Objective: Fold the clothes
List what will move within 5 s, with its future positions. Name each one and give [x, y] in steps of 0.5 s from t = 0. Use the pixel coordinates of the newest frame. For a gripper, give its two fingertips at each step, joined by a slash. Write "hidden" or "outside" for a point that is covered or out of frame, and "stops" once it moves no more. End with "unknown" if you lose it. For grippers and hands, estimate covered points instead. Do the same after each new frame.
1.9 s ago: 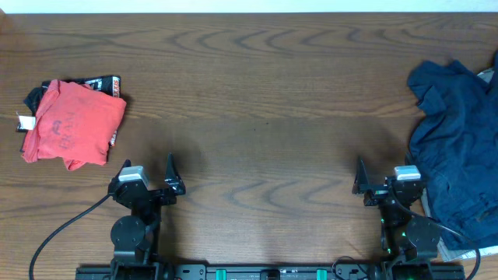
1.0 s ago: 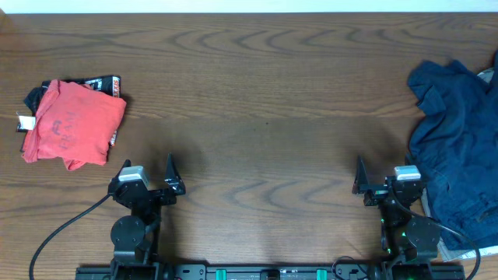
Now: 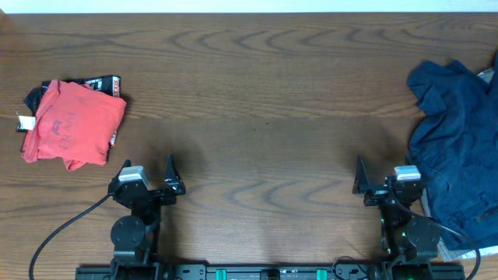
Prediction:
navy blue shorts: [459, 136] [459, 136] [459, 136] [459, 136] [461, 132] [464, 127] [444, 105] [411, 120] [391, 128] stops
robot's left gripper: [131, 161]/[170, 155] [133, 163]/[171, 156] [129, 156]/[169, 148] [130, 150]/[171, 142] [130, 150]/[171, 142] [130, 150]/[171, 142] [130, 150]/[171, 142] [130, 145]/[171, 137] [158, 135]/[195, 128] [254, 161]/[285, 153] [322, 185]/[349, 173]
robot's right gripper: [359, 158]/[403, 153] [364, 156]/[407, 156] [386, 135]/[432, 142] [389, 120]/[425, 124] [411, 136]/[434, 142] [423, 133]/[423, 133] [383, 78]/[383, 78] [263, 59]/[279, 54] [354, 94]/[396, 100] [417, 112]/[459, 131] [417, 115]/[458, 135]

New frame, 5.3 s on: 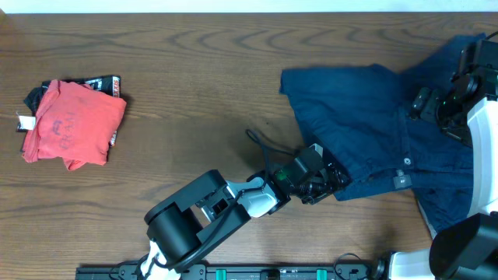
navy blue shorts: [391, 128] [351, 120] [274, 111] [247, 112] [240, 113] [228, 114] [221, 122] [227, 110] [270, 89] [333, 95] [354, 107]
robot's left gripper: [335, 189]/[352, 179] [305, 170]/[306, 170] [160, 117]/[178, 103] [193, 184]/[219, 161] [262, 202]/[282, 187] [228, 206]/[229, 205] [194, 212]/[194, 211] [192, 210]/[193, 210] [168, 88]/[169, 87] [156, 89]/[157, 89] [228, 123]/[253, 114]
robot's right gripper: [416, 115]/[457, 135] [415, 115]/[457, 135] [410, 115]/[451, 135] [388, 114]/[423, 131] [354, 116]/[387, 128] [353, 118]/[387, 129] [335, 145]/[363, 161] [339, 149]/[339, 149] [415, 39]/[415, 39] [444, 49]/[444, 49] [438, 60]/[438, 60]

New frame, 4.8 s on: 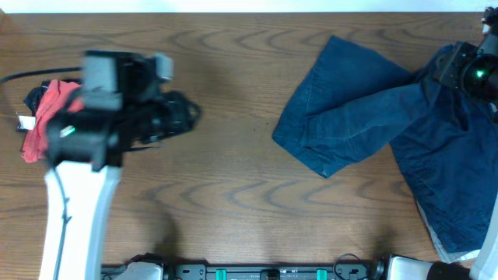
navy blue shorts: [354, 107] [355, 107] [356, 107] [356, 107] [356, 107] [344, 104] [331, 82] [288, 110] [292, 54] [257, 9] [274, 82]
robot's left gripper: [194, 117]/[208, 112] [282, 132]/[306, 115] [311, 148]/[327, 125] [310, 142]/[322, 124] [317, 147]/[327, 132] [301, 134]/[301, 134] [211, 82]/[212, 82] [155, 85]/[156, 85] outside outside [187, 121]/[188, 120]
robot's right gripper: [439, 60]/[439, 60] [440, 62]/[440, 62] [441, 66]/[441, 66] [440, 66]/[440, 66] [440, 67]/[440, 67] [444, 69]/[444, 69] [443, 51]/[443, 51] [481, 38]/[481, 38] outside outside [406, 90]/[406, 90]

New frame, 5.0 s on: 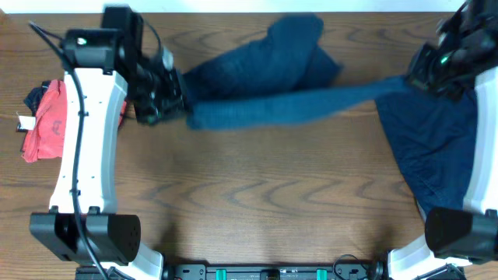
navy blue shorts: [274, 82] [268, 124] [260, 139] [251, 154] [244, 166] [244, 166] [244, 166] [244, 166] [245, 166] [265, 154] [271, 151]
robot's left gripper: [187, 121]/[188, 120] [191, 198]/[192, 197] [167, 213]/[168, 212] [170, 209]/[170, 208] [170, 207]/[171, 207] [170, 206]/[171, 206] [170, 205]/[171, 205] [170, 205]/[171, 205] [170, 205]/[171, 205] [170, 204]/[171, 204] [173, 185]/[174, 185]
robot's right gripper: [406, 90]/[406, 90] [402, 159]/[402, 159] [433, 126]/[434, 126] [334, 103]/[344, 104] [316, 142]/[318, 142] [356, 152]/[356, 152] [318, 153]/[336, 159] [306, 145]/[319, 151] [322, 150]/[322, 150] [365, 143]/[368, 143] [363, 143]/[383, 150]

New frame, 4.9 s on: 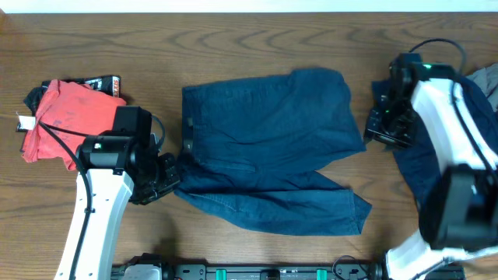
navy blue shorts: [271, 151] [271, 151] [271, 151] [271, 150] [274, 133] [276, 120] [274, 117] [272, 114] [275, 113] [274, 117] [238, 122]
robot's left gripper: [173, 187]/[173, 187] [173, 183]/[174, 183] [173, 183]/[174, 183] [173, 185]/[174, 184] [174, 177]/[174, 177] [172, 111]/[173, 110] [173, 87]/[189, 77] [165, 104]/[187, 89] [180, 113]/[199, 100] [201, 125]/[202, 125] [181, 101]/[182, 100]
robot's right gripper: [366, 143]/[384, 150] [335, 195]/[356, 205] [323, 208]/[340, 224] [336, 209]/[336, 209] [355, 140]/[355, 140] [354, 76]/[354, 76] [334, 49]/[345, 52] [333, 87]/[342, 89] [329, 110]/[338, 111] [301, 109]/[304, 108] [240, 145]/[242, 143]

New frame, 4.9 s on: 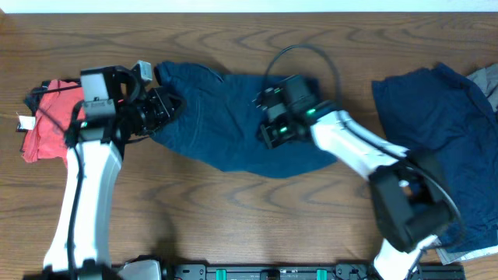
navy blue shorts: [242, 121] [223, 129] [238, 128] [249, 130] [252, 133] [252, 133] [260, 136] [266, 134] [267, 133] [278, 136] [232, 123]
robot's left gripper: [183, 101]/[183, 101] [181, 112]/[181, 112] [195, 110]/[195, 110] [250, 112]/[252, 111] [216, 85]/[225, 80] [209, 91]/[220, 86] [206, 123]/[218, 119] [213, 171]/[227, 165] [198, 112]/[230, 103] [231, 121]/[252, 115] [236, 116]/[237, 116]
robot's right gripper: [254, 138]/[256, 137] [204, 156]/[207, 153] [278, 116]/[283, 115] [288, 139]/[291, 138] [316, 122]/[321, 121] [265, 127]/[269, 126] [272, 164]/[272, 164] [308, 113]/[317, 113] [309, 109]/[320, 107] [310, 113]/[321, 111] [315, 118]/[323, 117]

